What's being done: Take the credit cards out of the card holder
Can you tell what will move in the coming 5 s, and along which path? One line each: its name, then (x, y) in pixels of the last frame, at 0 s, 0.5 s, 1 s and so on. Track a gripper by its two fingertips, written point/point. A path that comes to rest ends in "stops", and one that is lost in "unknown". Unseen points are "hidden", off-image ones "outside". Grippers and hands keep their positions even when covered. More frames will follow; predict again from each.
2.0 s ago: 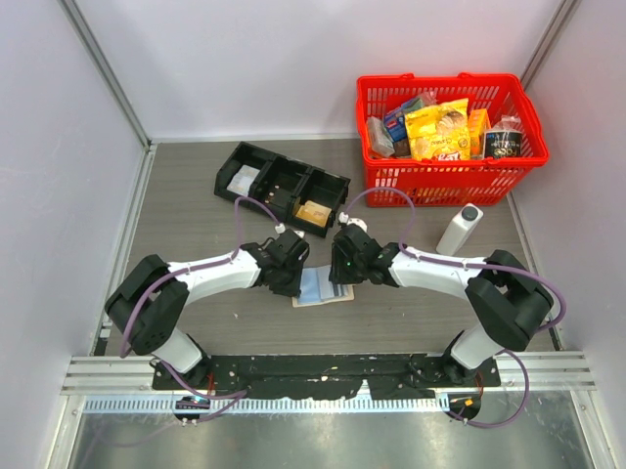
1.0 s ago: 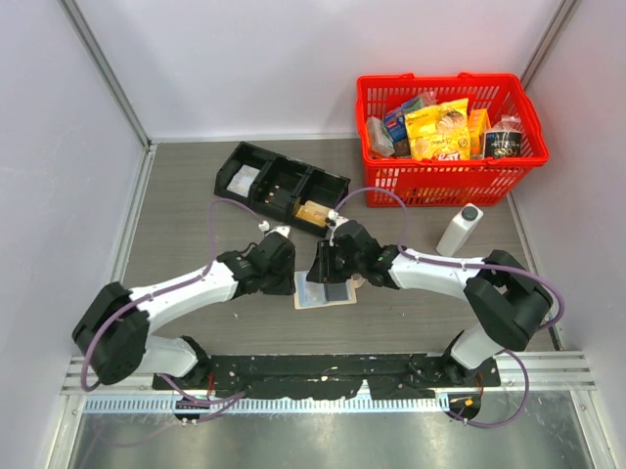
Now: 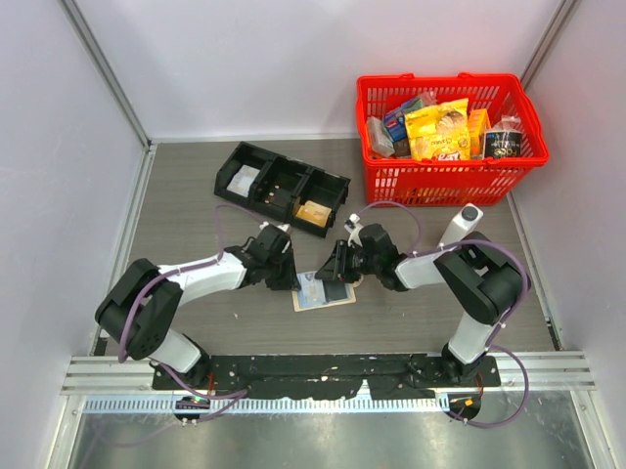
white credit card: (311, 290) (311, 290) (314, 291) (318, 291) (323, 290) (327, 290) stops
robot's left gripper: (297, 287)/(299, 287) (297, 287)/(299, 287) (300, 287)/(300, 287) (299, 286)/(299, 286) (306, 280)/(307, 279) (317, 289)/(318, 289) (317, 290)/(318, 290) (310, 286)/(315, 285) (313, 275)/(318, 275) (317, 292)/(319, 291) (317, 292)/(318, 291)
robot's right gripper: (316, 277)/(321, 278) (317, 279)/(318, 279) (325, 280)/(325, 280) (333, 280)/(333, 280) (336, 280)/(336, 280) (335, 281)/(336, 281) (331, 278)/(334, 279) (335, 274)/(335, 274) (339, 269)/(342, 270) (333, 272)/(339, 273) (328, 275)/(333, 275)

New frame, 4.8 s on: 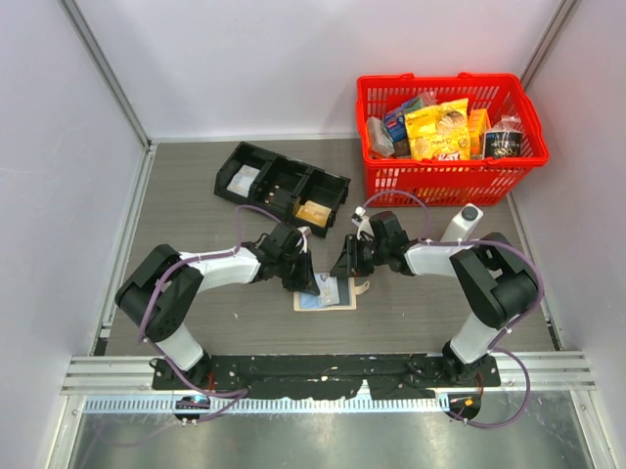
white credit card: (328, 289) (331, 287) (336, 273) (331, 246) (326, 234) (323, 228) (315, 229) (309, 252) (307, 264) (307, 248) (306, 228)
robot's left gripper: (317, 292)/(318, 292) (316, 291)/(318, 291) (306, 272)/(318, 271) (295, 244)/(314, 241) (301, 234)/(308, 232) (308, 229)/(310, 228) (299, 225)/(299, 225) (300, 248)/(300, 248) (298, 261)/(298, 261) (292, 241)/(299, 259) (281, 224)/(293, 232)
robot's right gripper: (331, 275)/(336, 275) (329, 277)/(329, 277) (342, 262)/(342, 262) (344, 235)/(344, 235) (341, 221)/(341, 221) (337, 219)/(337, 219) (331, 230)/(340, 228) (330, 241)/(342, 217) (322, 265)/(325, 244) (319, 246)/(319, 246) (324, 226)/(324, 226)

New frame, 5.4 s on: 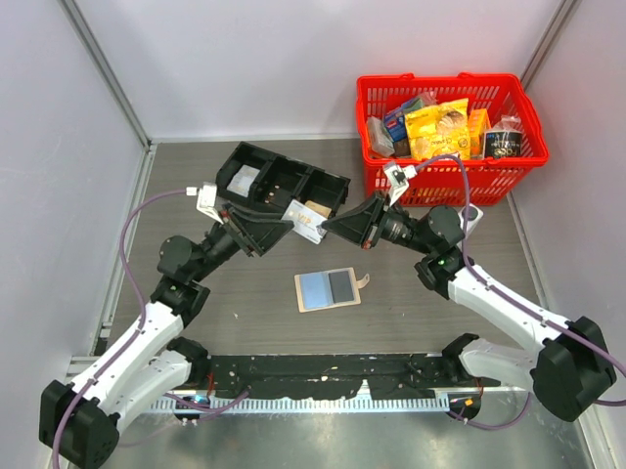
white credit card: (305, 221) (304, 217) (285, 202) (243, 179) stops
robot's left gripper: (285, 215)/(291, 220) (287, 211)/(288, 211) (269, 196)/(269, 196) (224, 164)/(224, 164) (226, 157)/(226, 157) (226, 173)/(235, 168) (229, 174)/(242, 168) (295, 256)/(307, 255) (305, 277)/(312, 278) (304, 290)/(309, 290) (305, 290)/(309, 291)
robot's right gripper: (323, 223)/(323, 223) (322, 221)/(322, 221) (331, 221)/(337, 215) (344, 231)/(361, 219) (353, 232)/(373, 217) (346, 229)/(369, 217) (343, 232)/(369, 229) (332, 264)/(358, 261) (336, 281)/(354, 280) (340, 284)/(352, 284) (334, 281)/(344, 281)

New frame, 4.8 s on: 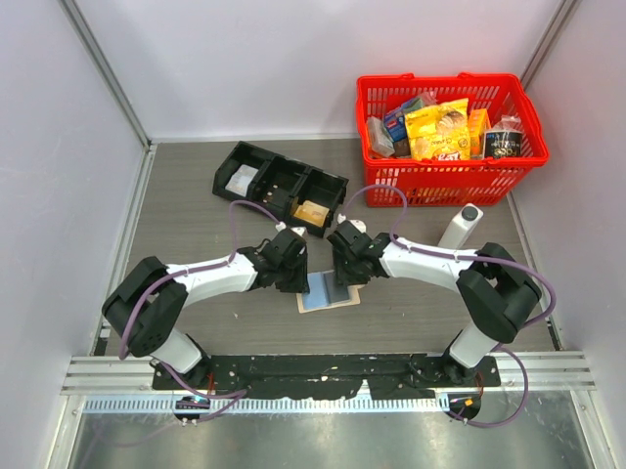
black credit card: (337, 286) (332, 287) (327, 288) (322, 289) (322, 289) (322, 289) (322, 289) (323, 288) (325, 287) (337, 278) (340, 249)
robot's left gripper: (305, 290)/(309, 291) (305, 291)/(309, 291) (307, 292)/(310, 292) (297, 287)/(302, 287) (302, 278)/(307, 278) (310, 285)/(314, 285) (309, 288)/(312, 288) (309, 288)/(312, 288) (309, 288)/(312, 288) (306, 288)/(312, 288) (305, 256)/(321, 255)
robot's right gripper: (336, 284)/(347, 283) (326, 278)/(335, 278) (315, 283)/(324, 282) (335, 263)/(362, 262) (333, 250)/(362, 248) (325, 270)/(333, 269) (327, 276)/(332, 276) (326, 282)/(328, 282) (331, 281)/(331, 281) (344, 274)/(344, 274) (349, 242)/(350, 242)

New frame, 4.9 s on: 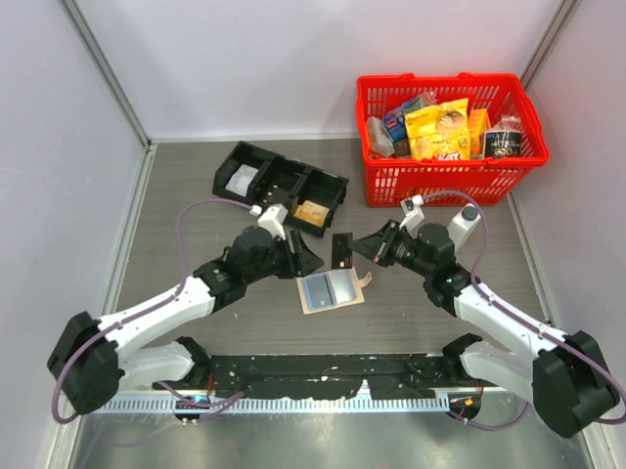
black credit card: (341, 251) (335, 238) (326, 236) (316, 235) (310, 244) (307, 261) (308, 264) (313, 244) (315, 229) (314, 225) (303, 217)
robot's left gripper: (307, 261)/(321, 260) (304, 243)/(316, 239) (321, 241)/(324, 240) (307, 235)/(307, 235) (299, 251)/(299, 251) (298, 268)/(298, 268) (295, 257)/(301, 274) (274, 233)/(292, 240) (288, 221)/(295, 221) (301, 222)/(303, 222) (296, 219)/(296, 219)
robot's right gripper: (350, 245)/(350, 245) (345, 231)/(345, 231) (338, 231)/(338, 231) (328, 228)/(335, 227) (331, 242)/(340, 222) (320, 268)/(320, 249) (312, 259)/(312, 259) (324, 238)/(324, 238) (327, 226)/(327, 226) (326, 223)/(326, 223) (325, 229)/(332, 225)

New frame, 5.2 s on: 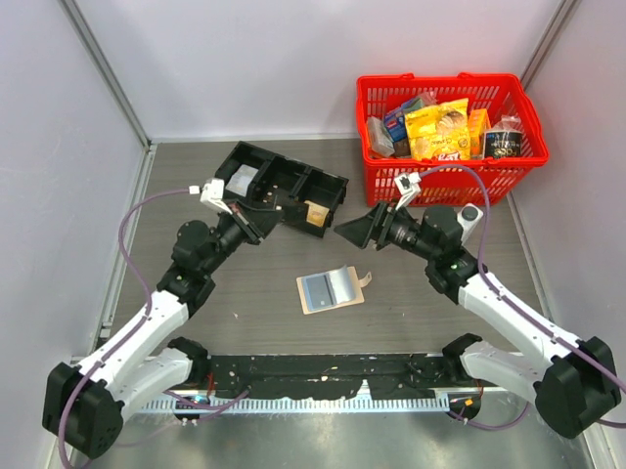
black credit card: (292, 211) (263, 185) (268, 184) (271, 189) (274, 194) stops
robot's left gripper: (281, 210)/(281, 210) (262, 183)/(262, 183) (271, 177)/(271, 177) (275, 188)/(276, 188) (260, 184)/(270, 181) (245, 195)/(259, 192) (241, 249)/(256, 247) (263, 268)/(277, 267) (278, 275)/(292, 274) (293, 280)/(306, 278) (305, 281)/(317, 280)
robot's right gripper: (337, 227)/(350, 224) (368, 228)/(392, 231) (385, 231)/(414, 231) (374, 241)/(400, 239) (360, 243)/(385, 238) (323, 275)/(346, 261) (312, 299)/(333, 283) (309, 304)/(329, 290) (317, 298)/(329, 292) (330, 285)/(344, 281) (348, 281)/(363, 278)

